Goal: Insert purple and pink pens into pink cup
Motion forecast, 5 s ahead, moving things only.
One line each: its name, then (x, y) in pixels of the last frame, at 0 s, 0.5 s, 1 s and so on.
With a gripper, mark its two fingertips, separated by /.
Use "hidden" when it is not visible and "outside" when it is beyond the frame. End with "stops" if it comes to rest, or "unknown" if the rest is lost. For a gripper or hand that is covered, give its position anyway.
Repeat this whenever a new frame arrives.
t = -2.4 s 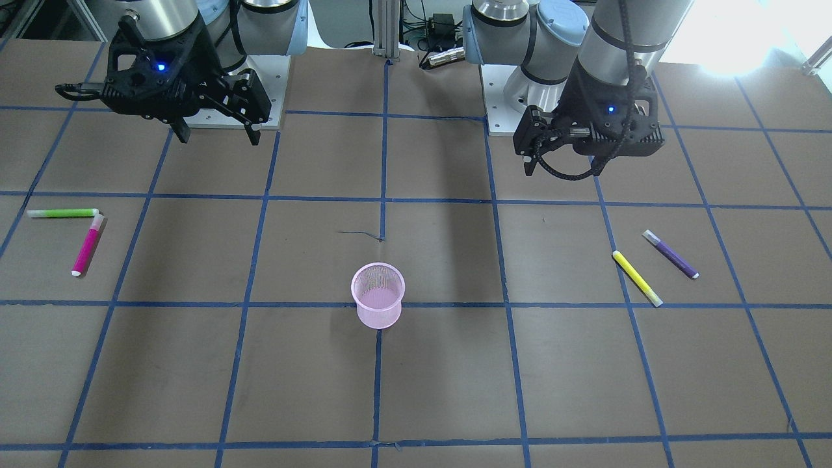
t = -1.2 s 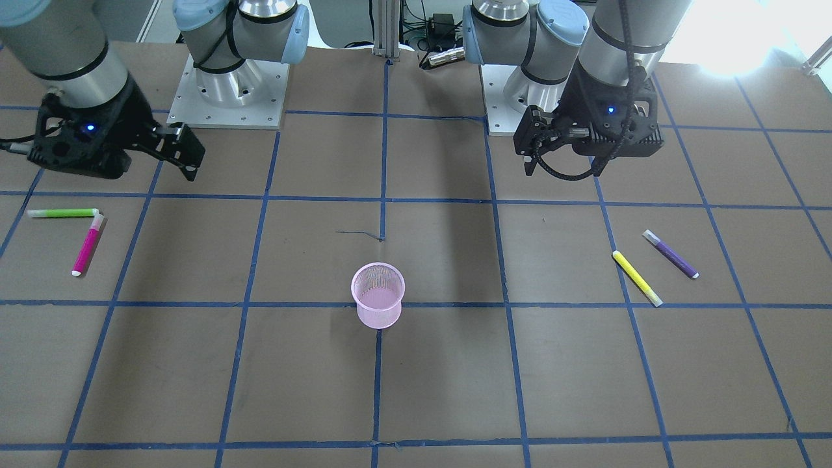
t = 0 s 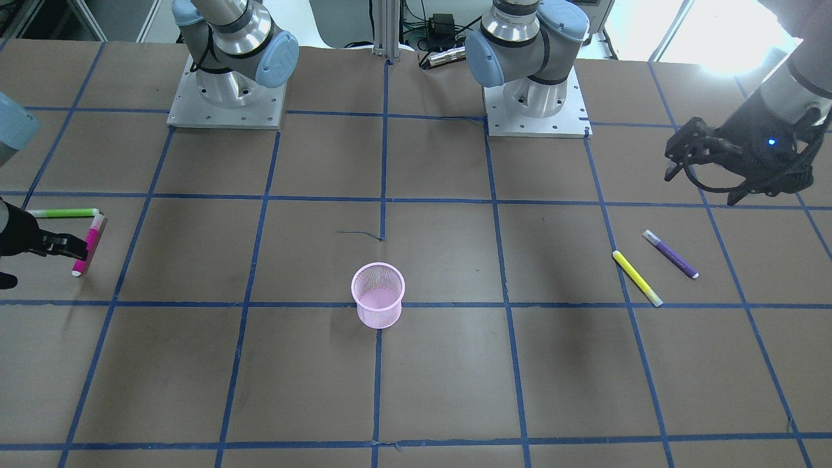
pink pen: (87, 246) (87, 246) (87, 246) (82, 250) (75, 256) (96, 261) (191, 266) (311, 272) (398, 279) (389, 288) (380, 297)
purple pen: (671, 255) (671, 255) (671, 255) (671, 255) (671, 255) (671, 255) (671, 256) (671, 262) (668, 262) (655, 247) (643, 231)
robot's left gripper: (723, 201)/(666, 179) (737, 219)/(691, 186) (732, 254)/(705, 212) (712, 289)/(705, 248) (687, 300)/(691, 264) (683, 296)/(687, 262) (683, 291)/(685, 270) (686, 283)/(686, 280) (702, 281)/(702, 277) (711, 265)/(710, 261) (687, 241)/(685, 237)
robot's right gripper: (84, 255)/(42, 250) (88, 260)/(60, 256) (89, 261)/(62, 258) (89, 263)/(68, 260) (71, 267)/(62, 266) (75, 278)/(65, 278) (222, 277)/(210, 281) (381, 272)/(369, 275) (410, 296)/(399, 299) (398, 295)/(387, 298) (386, 295)/(370, 298)

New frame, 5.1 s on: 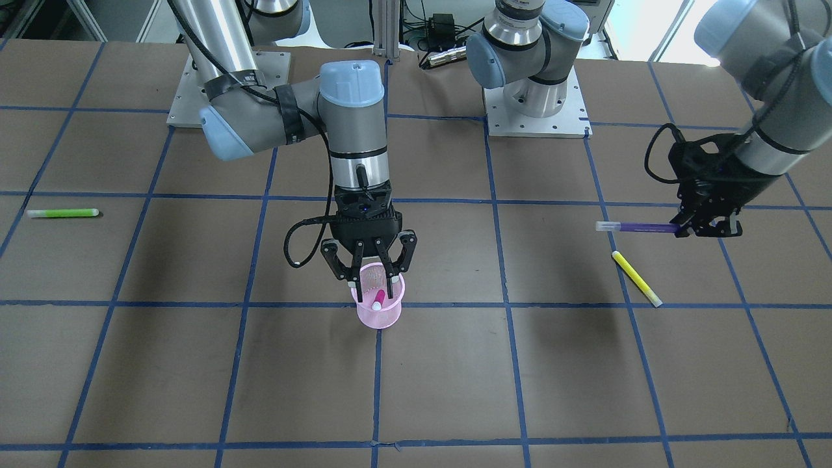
purple pen: (640, 227) (573, 218) (509, 217) (449, 233) (424, 246) (405, 258) (387, 264) (384, 271) (387, 286) stops
robot's left gripper: (678, 235)/(676, 230) (621, 211)/(618, 206) (540, 204)/(537, 200) (476, 218)/(474, 215) (460, 224)/(459, 222) (435, 239)/(435, 237) (410, 244)/(411, 242) (404, 246)/(405, 244) (396, 239)/(402, 226) (441, 236)/(427, 227) (537, 235)/(494, 224)
robot's right gripper: (386, 297)/(364, 299) (341, 312)/(284, 319) (278, 249)/(211, 254) (265, 185)/(198, 191) (241, 186)/(173, 189) (196, 194)/(126, 193) (184, 192)/(115, 191) stops

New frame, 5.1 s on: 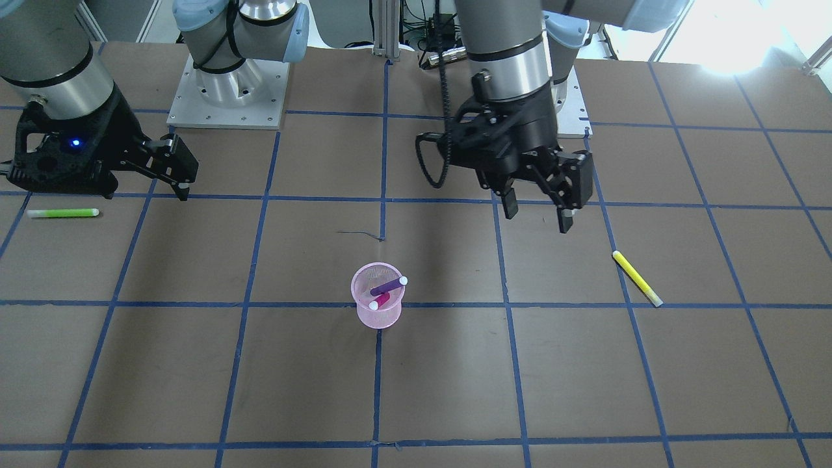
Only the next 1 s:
robot's left gripper: (561, 230)/(513, 218) (605, 188)/(555, 180) (587, 178)/(541, 176)

